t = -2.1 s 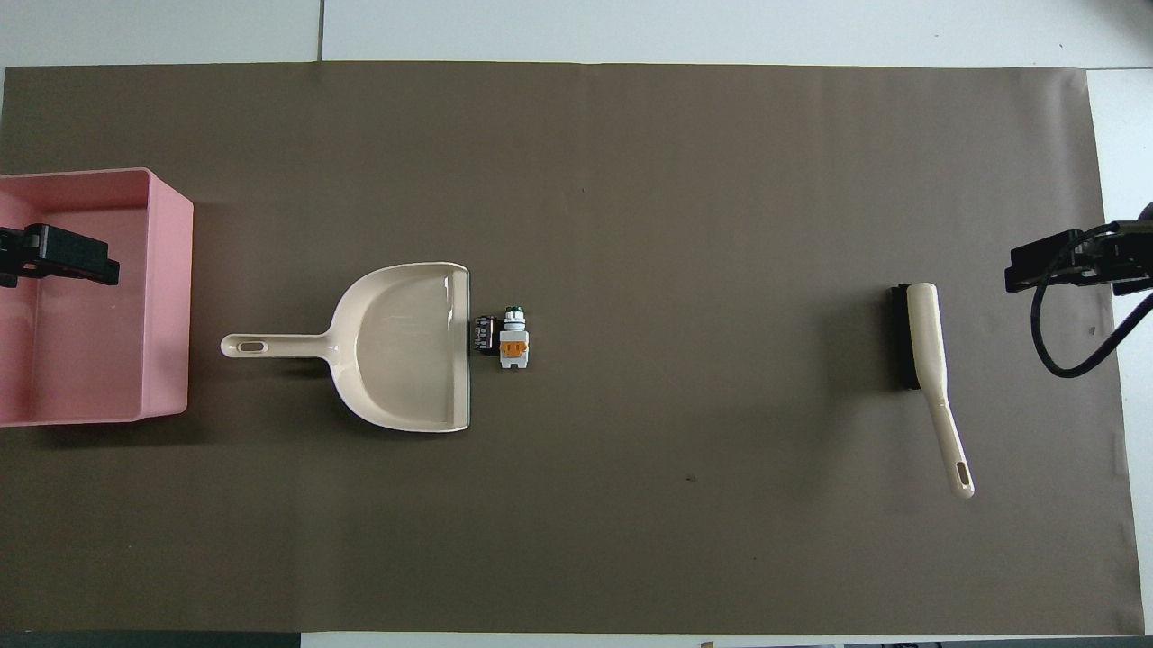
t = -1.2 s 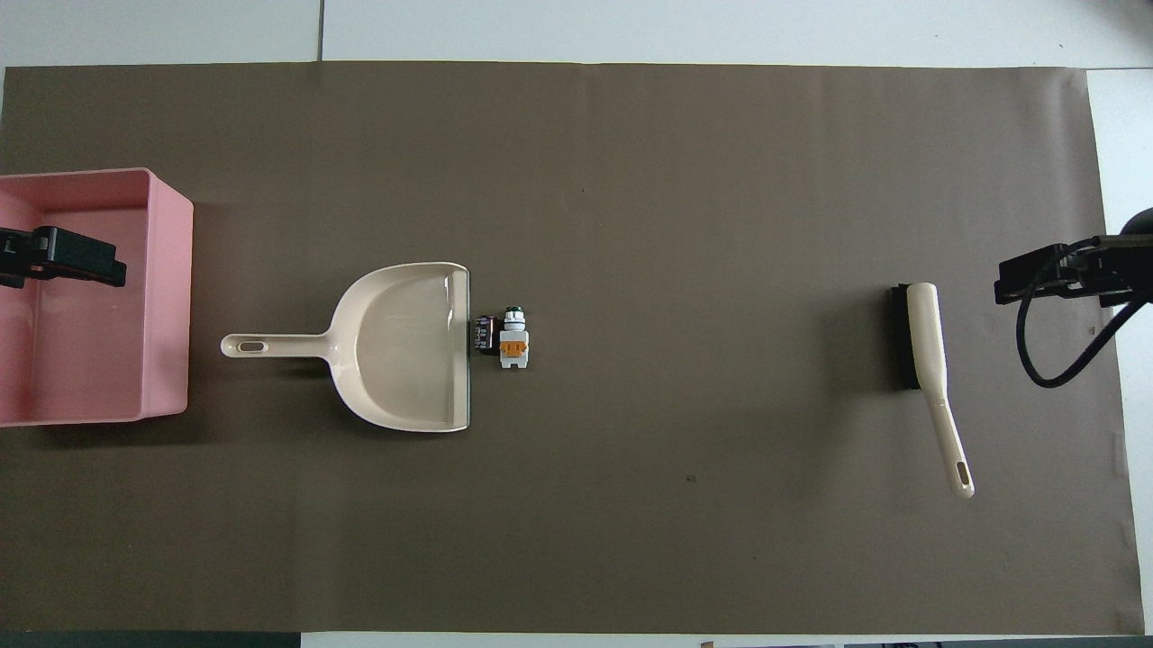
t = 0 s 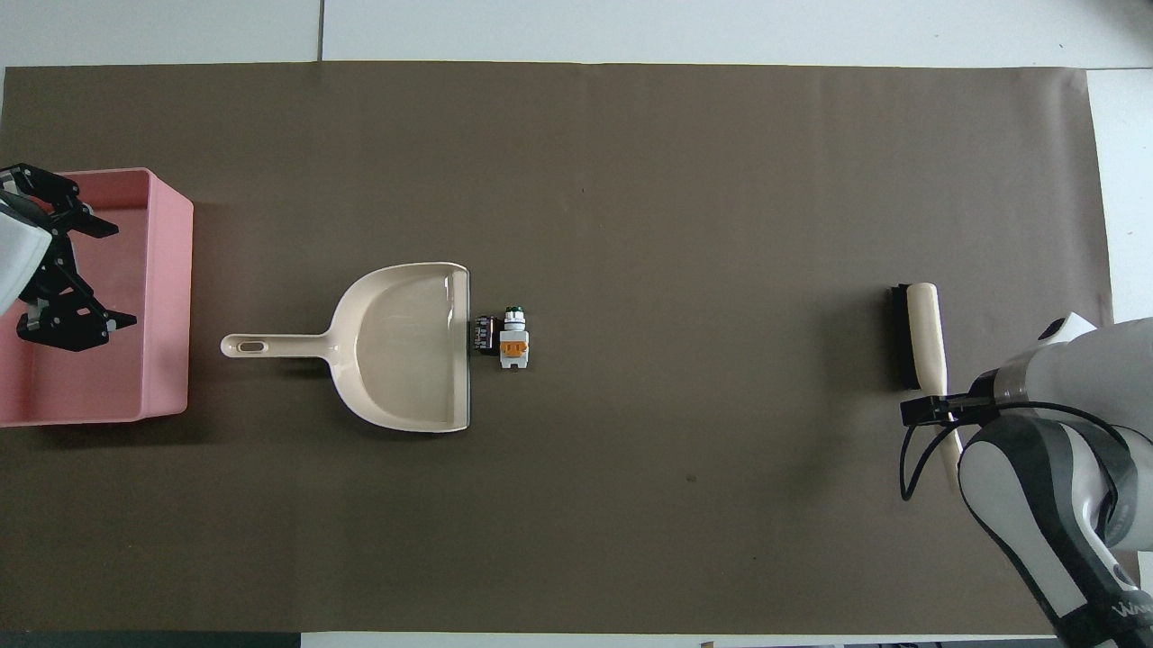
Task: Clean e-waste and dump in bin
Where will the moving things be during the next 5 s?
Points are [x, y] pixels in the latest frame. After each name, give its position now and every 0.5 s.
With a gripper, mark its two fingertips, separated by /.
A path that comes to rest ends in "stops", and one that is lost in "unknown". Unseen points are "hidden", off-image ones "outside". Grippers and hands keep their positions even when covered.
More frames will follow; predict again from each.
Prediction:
beige dustpan: [386, 346] [386, 346] [386, 346] [386, 346] [386, 348] [376, 348] [362, 345] [370, 350] stops
beige hand brush with black bristles: [928, 369] [928, 369] [928, 369] [928, 368] [878, 359] [747, 352] [620, 362] [559, 369] [509, 381] [443, 392] [459, 380]
small black capacitor: [485, 335] [485, 335] [485, 335] [485, 335] [485, 335] [485, 335] [485, 335] [483, 335] [461, 334] [391, 334] [356, 339]
white push-button switch with orange and green parts: [513, 338] [513, 338] [513, 338] [513, 338] [513, 338] [513, 338] [513, 338] [511, 339] [483, 345] [445, 355] hidden
robot's left gripper: [115, 314]/[95, 230] [204, 336]/[205, 260] [284, 365]/[283, 299] [293, 378]/[292, 315] [296, 377]/[295, 330] [289, 353]/[288, 330] [267, 348]/[269, 325] [272, 349]/[275, 326] [276, 351]/[279, 328] [279, 350]/[282, 328] [288, 355]/[290, 333]
robot's right gripper: [980, 412]/[911, 414] [981, 423]/[917, 422] [971, 431]/[918, 430] [950, 437]/[931, 437] [926, 422]/[905, 423] [756, 414]/[736, 416] [645, 419]/[626, 423] [596, 427]/[578, 432] [542, 442]/[524, 447] [445, 464]/[426, 467] [435, 462]/[414, 463]

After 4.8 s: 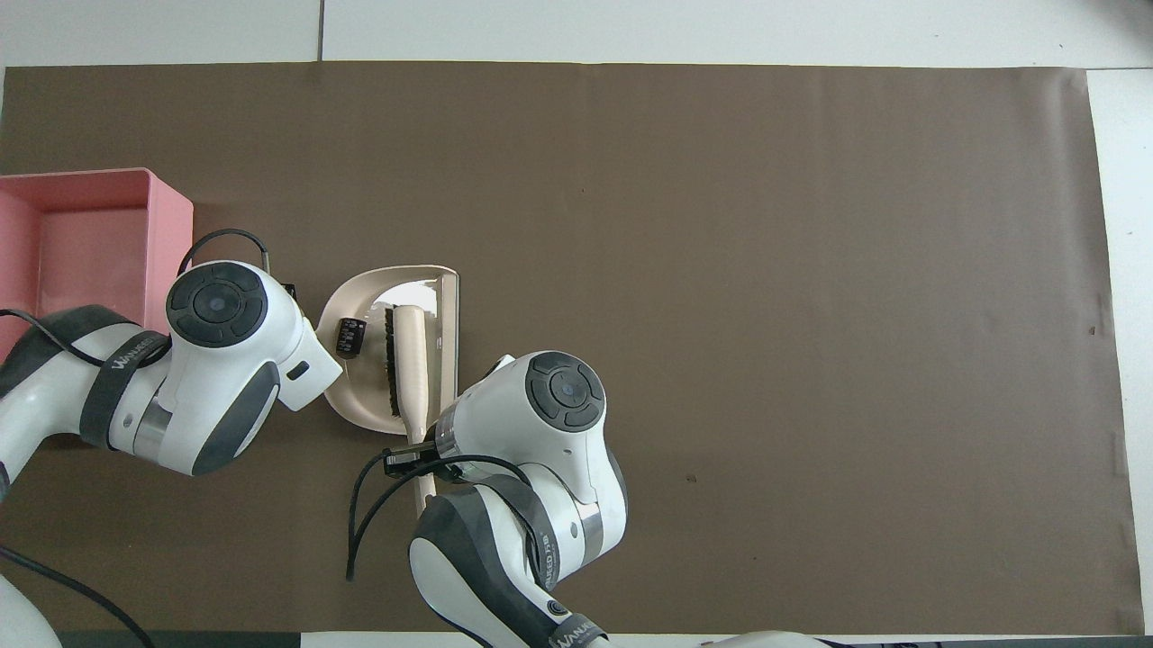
beige dustpan: [377, 347] [374, 351] [261, 297] [145, 254] [36, 256] [19, 272] [13, 279] [25, 261] [174, 280] [344, 321] [380, 331]
beige hand brush with black bristles: [411, 394] [514, 365] [731, 340] [905, 322] [937, 327] [934, 339] [936, 345] [940, 351] stops
small black capacitor: [351, 337] [356, 340] [241, 292] [122, 254] [10, 251] [24, 263] [91, 297] [115, 310] hidden hidden hidden
white push-button switch with orange and green parts: hidden [403, 362] [290, 310] [173, 269] [55, 269] [53, 281] hidden hidden hidden hidden hidden
robot's left gripper: [282, 353]/[284, 330] [292, 357]/[294, 335] [218, 311]/[219, 287] [31, 281]/[29, 255] outside outside outside outside [30, 270]/[34, 243] [233, 316]/[236, 292] [287, 329]/[290, 306]
robot's right gripper: [430, 467]/[411, 470] [530, 441]/[508, 439] [800, 402]/[778, 399] [936, 393]/[915, 392] [959, 396]/[940, 395] [959, 404]/[940, 405] [957, 411]/[938, 412] [965, 414]/[946, 415] [972, 417]/[940, 418] [1048, 356]/[970, 359] [1117, 316]/[1017, 310]

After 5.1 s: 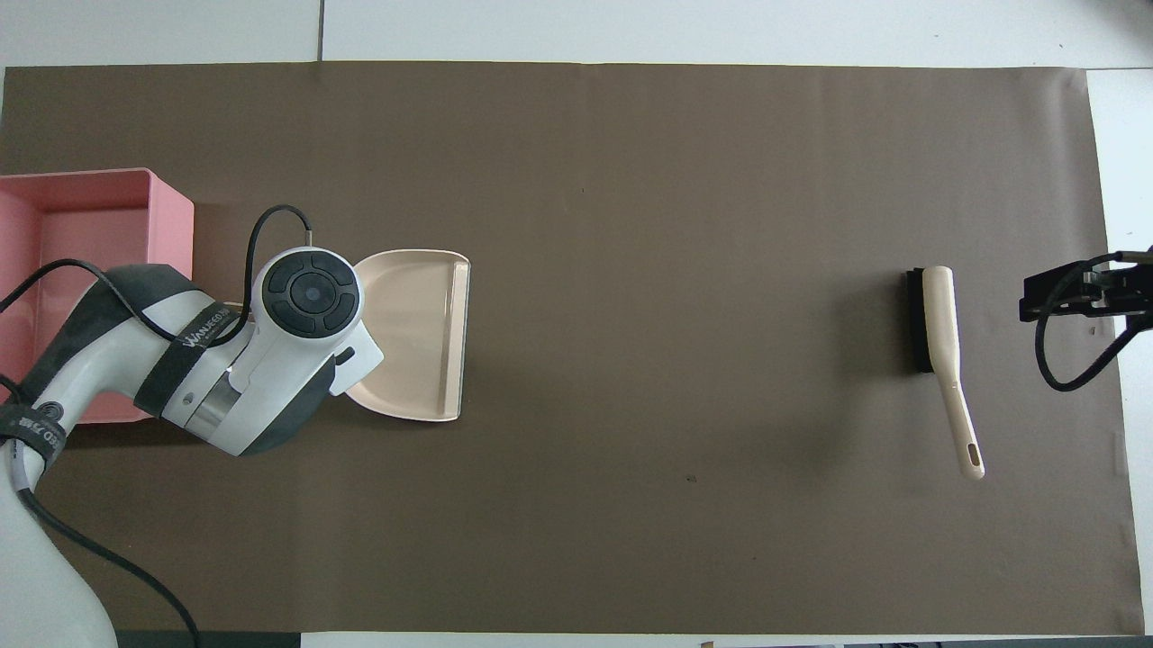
robot's left gripper: [290, 329]/[293, 306] [296, 336]/[301, 301] [250, 363]/[233, 294] [208, 359]/[141, 323] [135, 272]/[44, 267] [96, 259]/outside [94, 276]/outside [89, 278]/outside [85, 278]/outside [97, 278]/outside [99, 274]/[0, 278]
robot's right gripper: [1134, 318]/[1031, 308] [1132, 306]/[1030, 295] [1111, 301]/[1009, 293] [1125, 303]/[1019, 296] [1132, 305]/[1026, 297] stops

